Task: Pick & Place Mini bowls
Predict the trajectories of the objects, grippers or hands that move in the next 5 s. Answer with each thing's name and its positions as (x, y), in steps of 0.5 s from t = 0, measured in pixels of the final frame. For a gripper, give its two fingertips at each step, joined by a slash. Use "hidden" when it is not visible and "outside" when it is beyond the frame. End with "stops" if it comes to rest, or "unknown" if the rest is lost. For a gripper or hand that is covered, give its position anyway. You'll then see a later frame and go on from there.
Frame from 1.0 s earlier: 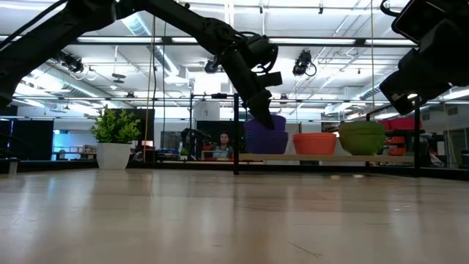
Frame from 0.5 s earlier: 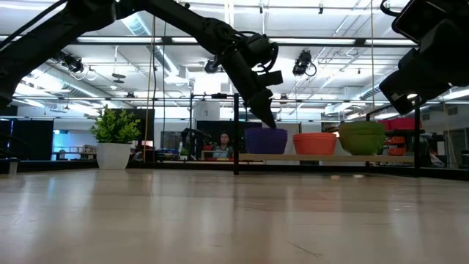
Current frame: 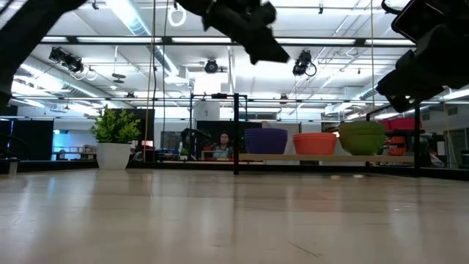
robot's left gripper: (288, 64)/(289, 62) (220, 25)/(220, 25) (136, 12)/(136, 12) (111, 26)/(111, 26) (113, 38)/(113, 38) (119, 60)/(117, 58) stops
robot's right gripper: (383, 87)/(382, 88) (376, 84)/(375, 85) (351, 83)/(350, 83) (347, 82)/(346, 82) (347, 82)/(346, 83) (348, 44)/(347, 45) (381, 41)/(381, 41) (377, 60)/(377, 61) (371, 68)/(371, 69) (371, 68)/(370, 69) (373, 64)/(372, 65)

